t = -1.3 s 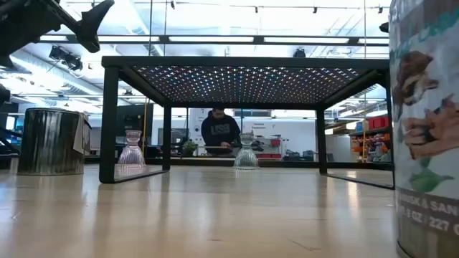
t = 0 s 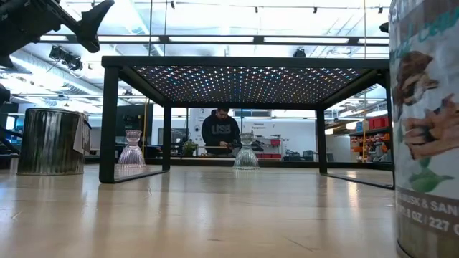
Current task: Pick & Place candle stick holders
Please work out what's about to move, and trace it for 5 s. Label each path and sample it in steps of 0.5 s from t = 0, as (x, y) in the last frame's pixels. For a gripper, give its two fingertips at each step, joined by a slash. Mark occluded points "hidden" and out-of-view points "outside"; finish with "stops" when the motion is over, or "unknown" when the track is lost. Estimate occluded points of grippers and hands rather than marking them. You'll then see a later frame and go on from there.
robot's right gripper: (378, 32)/(360, 75) (378, 32)/(360, 75) (378, 31)/(360, 74) (373, 4)/(359, 52) outside/(365, 29) outside/(365, 29) outside outside outside outside outside

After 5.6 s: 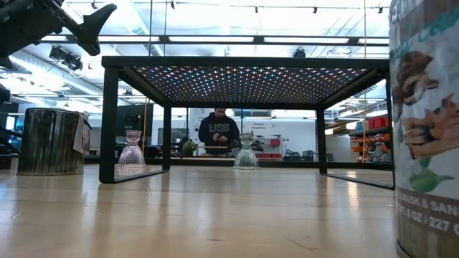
ribbed silver candle holder with brown tag: hidden hidden hidden hidden hidden hidden hidden hidden (386, 1) (334, 1) hidden

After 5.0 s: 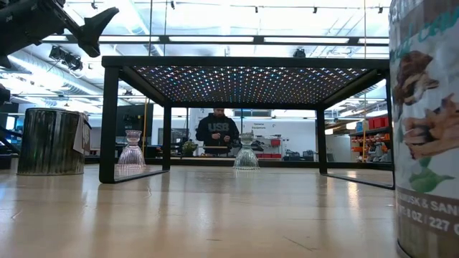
ribbed silver candle holder with brown tag: hidden hidden (303, 21) (305, 37) (308, 45) (308, 46) (307, 45) (302, 45) (300, 45) (301, 56) (301, 64)
robot's right gripper: outside outside/(303, 2) (302, 20)/(311, 42) (303, 27)/(313, 49) (305, 42)/(314, 61) (306, 43)/(314, 61) (305, 38)/(313, 60) (302, 39)/(309, 61) (299, 39)/(305, 60) stops

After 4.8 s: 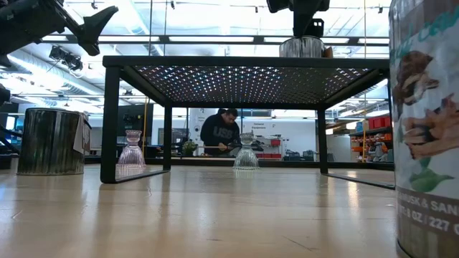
robot's left gripper: (116, 5)/outside (116, 5)/outside (116, 5)/outside (116, 5)/outside (122, 24)/outside (121, 23)/outside (111, 16)/outside (93, 28)/outside (74, 37)/(93, 17) (76, 35)/(90, 12) (79, 33)/(94, 9)
robot's right gripper: (297, 42)/(304, 63) (298, 42)/(304, 63) (300, 35)/(307, 52) outside/(313, 18) outside/(316, 13) outside/(316, 13) outside/(314, 12) outside/(312, 12) outside/(314, 13) stops

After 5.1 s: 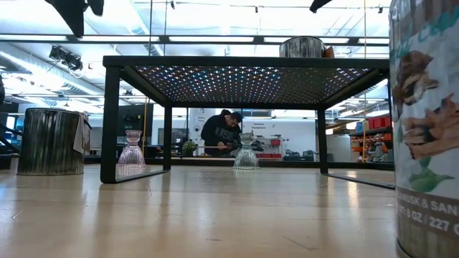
robot's left gripper: (81, 37)/(97, 16) (56, 77)/(61, 74) (46, 104)/(51, 106) (46, 106)/(48, 114) (41, 107)/(52, 107) (44, 111)/(62, 109) (56, 116)/(73, 111) (58, 124)/(75, 118) (57, 128)/(69, 124) (57, 128)/(65, 123) (55, 128)/(62, 122)

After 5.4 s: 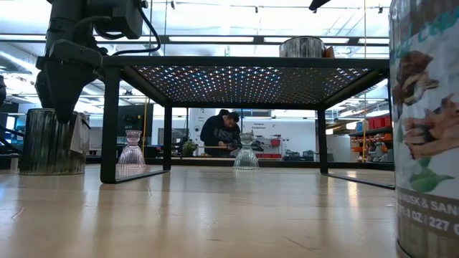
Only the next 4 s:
ribbed silver candle holder with grey tag: (54, 142) (50, 141) (66, 61) (148, 24) (202, 40) (223, 51) (237, 52) (241, 51) (247, 49)
robot's left gripper: (55, 128)/(63, 122) (49, 127)/(56, 120) (63, 57)/(71, 38) (149, 13)/outside (197, 45)/(210, 21) (212, 52)/(226, 30) (225, 49)/(240, 26) (228, 48)/(244, 24) (235, 46)/(252, 19)
robot's right gripper: outside/(313, 12) outside/(313, 12) outside/(308, 9) outside/(308, 8) outside/(307, 8) outside/(307, 8) stops

